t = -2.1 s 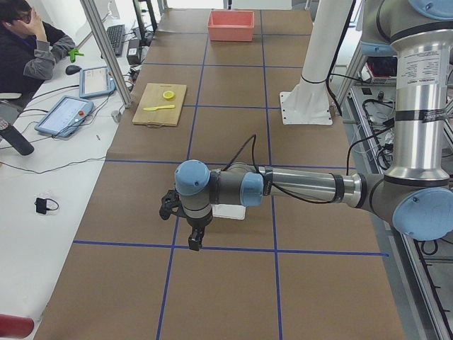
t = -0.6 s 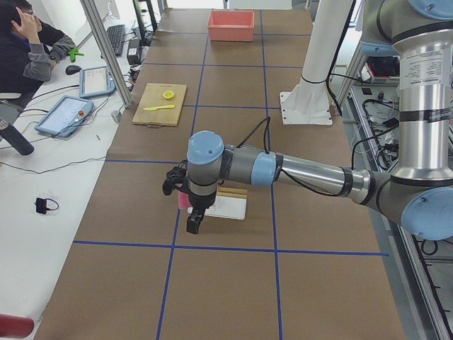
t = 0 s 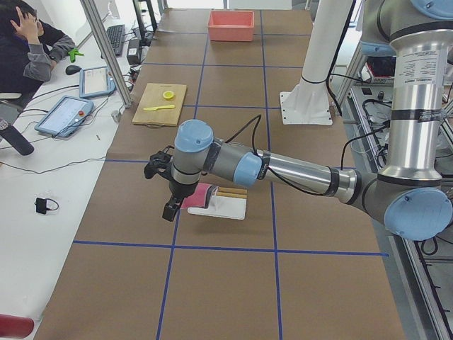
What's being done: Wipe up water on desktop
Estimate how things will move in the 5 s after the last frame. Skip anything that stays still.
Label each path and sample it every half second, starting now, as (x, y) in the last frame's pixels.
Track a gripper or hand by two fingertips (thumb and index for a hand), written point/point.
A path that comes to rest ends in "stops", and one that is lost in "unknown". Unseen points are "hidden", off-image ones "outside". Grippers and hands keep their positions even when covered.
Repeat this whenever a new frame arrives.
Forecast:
pink cloth: (196, 195) (196, 195) (196, 195) (195, 195) (194, 195) (193, 194) (189, 188) (179, 174) (182, 155) (184, 136) (187, 116)
person's hand: (11, 21)/(17, 7) (23, 21)/(30, 10) (34, 20)/(42, 12) (36, 21)/(47, 22) (39, 23)/(52, 31) (39, 23)/(53, 36) (39, 23)/(50, 37) stops
robot's left gripper: (171, 220)/(185, 199) (173, 215)/(183, 193) (182, 207)/(188, 186) (189, 201)/(194, 182) (191, 194)/(193, 186) (193, 191)/(193, 190) (188, 188)/(188, 187) (178, 172)/(178, 171) (174, 151)/(173, 150) (179, 130)/(179, 129) (185, 103)/(185, 102)
robot's right gripper: (223, 4)/outside (221, 5)/outside (221, 6)/outside (222, 6)/(220, 0) (222, 6)/(220, 0) (222, 6)/(220, 0) (222, 6)/(220, 0) (221, 7)/(219, 1) (218, 16)/(216, 11) (212, 29)/(209, 24) (209, 48)/(206, 41)

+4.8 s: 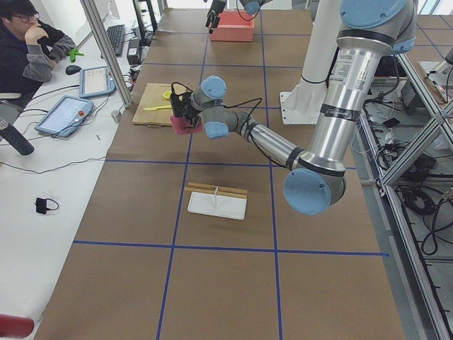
pink cloth: (185, 125) (190, 104) (194, 83) (200, 71) (206, 69) (212, 69) (212, 75) (213, 80) (213, 85) (210, 77) (207, 70)
robot's left gripper: (182, 115)/(182, 115) (190, 89)/(190, 88) (192, 71)/(192, 71) (197, 62)/(197, 61) (206, 60)/(206, 59) (209, 60)/(209, 59) (209, 60)/(209, 59) (209, 61)/(209, 60) (210, 68)/(207, 60) (202, 88)/(201, 71) (185, 114)/(189, 98)
robot's right gripper: (209, 39)/(206, 33) (213, 60)/(208, 52) (223, 73)/(216, 63) (224, 78)/(217, 68) (223, 80)/(216, 70) (221, 79)/(216, 72) (218, 77)/(216, 74) (217, 75)/(216, 75) (215, 73)/(215, 73) (210, 67)/(210, 66) (202, 58)/(202, 57)

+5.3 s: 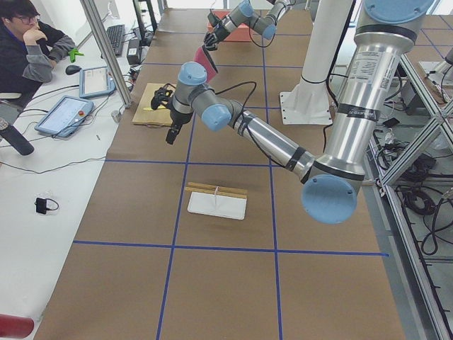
pink cloth: (205, 64) (208, 68) (217, 67) (221, 73) (218, 87) (216, 101) (224, 89) (233, 74) (239, 65) (238, 69) (233, 83)
person's hand: (35, 26)/(45, 39) (34, 28)/(45, 39) (31, 31)/(43, 40) (30, 33)/(41, 38) (31, 33)/(39, 32) (32, 33)/(37, 27) (37, 34)/(45, 33) (42, 35)/(54, 40) (42, 34)/(55, 42) (36, 29)/(47, 37) (34, 28)/(42, 30)
robot's left gripper: (172, 141)/(180, 125) (156, 187)/(170, 169) (168, 244)/(180, 219) (181, 253)/(189, 226) (183, 253)/(191, 226) (184, 254)/(192, 227) (184, 254)/(192, 226) stops
robot's right gripper: (200, 55)/(200, 55) (204, 57)/(204, 56) (219, 53)/(219, 52) (228, 62)/(228, 62) (225, 88)/(225, 87) (216, 103)/(217, 103) (225, 93)/(225, 92) (239, 70)/(239, 70) (245, 56)/(245, 56) (242, 66)/(242, 66) (234, 90)/(234, 90)

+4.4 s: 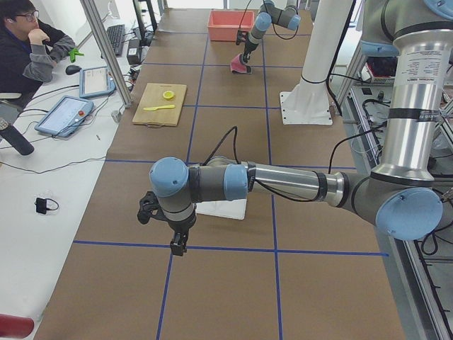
pink cloth: (240, 64) (235, 79) (229, 94) (230, 96) (236, 83) (242, 74) (247, 67) (243, 76) (235, 89) (227, 101) (225, 76)
person's hand: (37, 29)/(48, 39) (34, 28)/(43, 32) (32, 28)/(39, 26) (31, 28)/(37, 22) (32, 29)/(40, 23) (29, 29)/(39, 22) (26, 29)/(37, 21) (28, 22)/(39, 18) stops
robot's left gripper: (183, 251)/(191, 224) (185, 250)/(194, 223) (186, 250)/(194, 223) (186, 249)/(194, 222) (186, 249)/(194, 222) (186, 249)/(194, 222) (186, 249)/(194, 222) (186, 249)/(194, 222) (186, 249)/(194, 222) (186, 249)/(194, 222) (193, 247)/(198, 220)
robot's right gripper: (244, 60)/(244, 59) (235, 85)/(235, 85) (230, 98)/(230, 98) (229, 98)/(229, 98) (238, 81)/(238, 80) (249, 61)/(249, 61) (253, 59)/(253, 58) (245, 75)/(245, 74) (233, 95)/(233, 95) (228, 97)/(228, 97) (222, 72)/(222, 72)

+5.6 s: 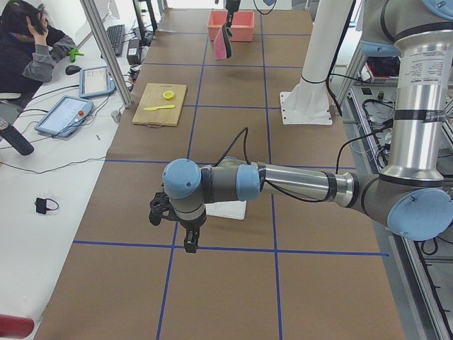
pink cloth: (222, 44) (233, 25) (244, 6) hidden hidden hidden hidden hidden hidden hidden hidden
person's hand: (27, 18)/(38, 13) (26, 18)/(38, 12) (26, 18)/(38, 12) (31, 19)/(40, 13) (36, 20)/(43, 15) (46, 27)/(52, 23) (61, 41)/(67, 37) (76, 54)/(82, 50) stops
robot's left gripper: (195, 247)/(200, 220) (195, 247)/(200, 220) (194, 247)/(199, 219) (194, 246)/(199, 219) (195, 247)/(200, 220) (195, 247)/(200, 220) (195, 247)/(200, 220) (197, 249)/(201, 222) (199, 251)/(203, 224) (200, 254)/(204, 227) (206, 259)/(209, 232)
robot's right gripper: (227, 33)/(227, 33) (238, 4)/(238, 4) outside outside (243, 1)/outside (241, 1)/outside (231, 4)/outside (232, 9)/(231, 2) stops

